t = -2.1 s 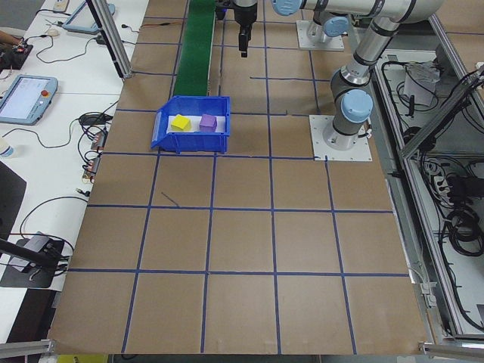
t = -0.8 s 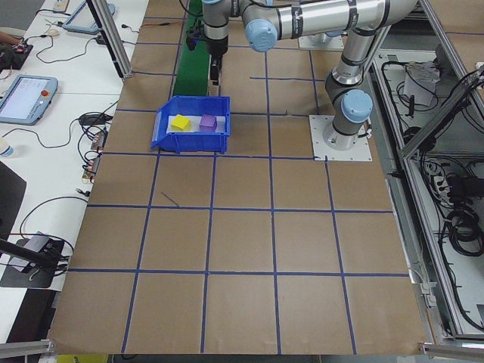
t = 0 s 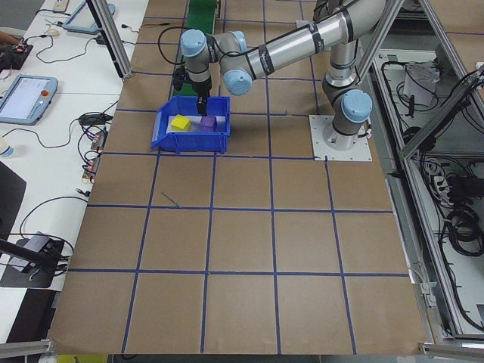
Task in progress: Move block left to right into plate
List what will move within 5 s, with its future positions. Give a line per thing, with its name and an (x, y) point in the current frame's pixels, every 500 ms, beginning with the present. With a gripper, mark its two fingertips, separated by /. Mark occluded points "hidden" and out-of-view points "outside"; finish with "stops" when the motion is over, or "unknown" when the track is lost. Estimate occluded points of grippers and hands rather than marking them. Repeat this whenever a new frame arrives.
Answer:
purple block: (208, 123) (208, 123) (208, 122) (203, 95) (199, 68) (196, 61) (196, 69) (196, 69) (197, 65) (197, 60) (197, 55)
right gripper: (203, 116)/(202, 110) (205, 123)/(205, 116) (207, 128)/(208, 119) (202, 100)/(204, 92) (198, 72)/(200, 65) (195, 65)/(199, 58) (195, 74)/(199, 66) (190, 73)/(195, 65) (186, 80)/(190, 72) (183, 100)/(187, 92) (179, 119)/(184, 111)

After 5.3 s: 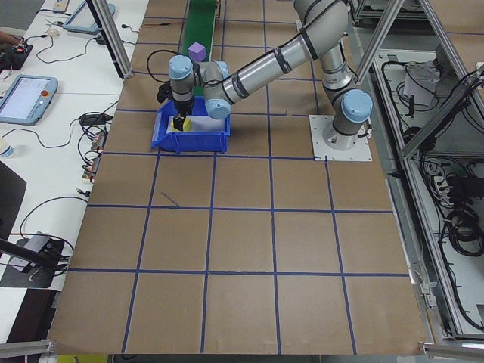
purple block: (197, 52) (198, 49) (198, 46) (199, 42) (200, 38) (200, 33) (200, 29) (201, 25) (201, 21) (202, 17) (202, 14)
yellow block: (180, 124) (177, 106) (175, 89) (180, 72) (189, 64) (191, 67) (193, 69) (193, 64) (194, 60) (195, 56) (196, 51)
right gripper: (178, 129)/(182, 121) (174, 110)/(180, 103) (170, 91)/(178, 85) (175, 74)/(183, 68) (186, 66)/(193, 59) (193, 66)/(197, 60) (200, 67)/(202, 60) (225, 64)/(225, 58) (237, 61)/(236, 55) (245, 58)/(244, 53) (247, 59)/(246, 53)

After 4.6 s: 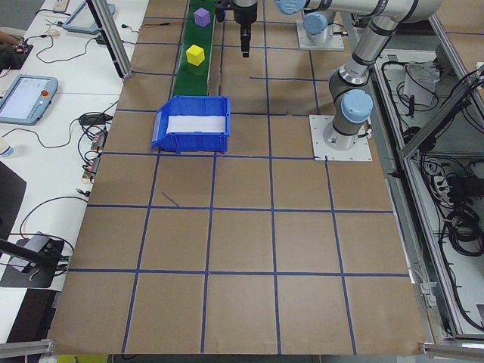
purple block: (202, 17) (202, 14) (203, 11) (203, 8) (203, 5) (203, 2) hidden hidden hidden hidden hidden
yellow block: (195, 55) (196, 51) (196, 47) (197, 43) (197, 38) (198, 34) (199, 31) (199, 27) (200, 24) (200, 20) (201, 16)

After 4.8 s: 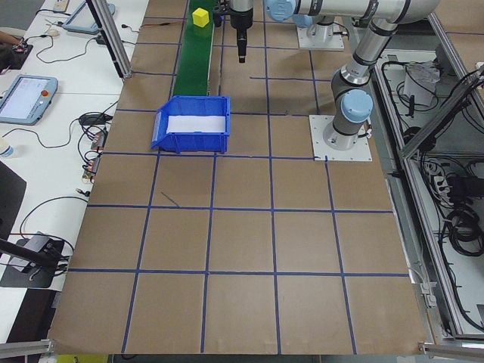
yellow block: (200, 17) (201, 14) (201, 10) (201, 8) (202, 5) (203, 2) (202, 1) (201, 0) hidden hidden hidden

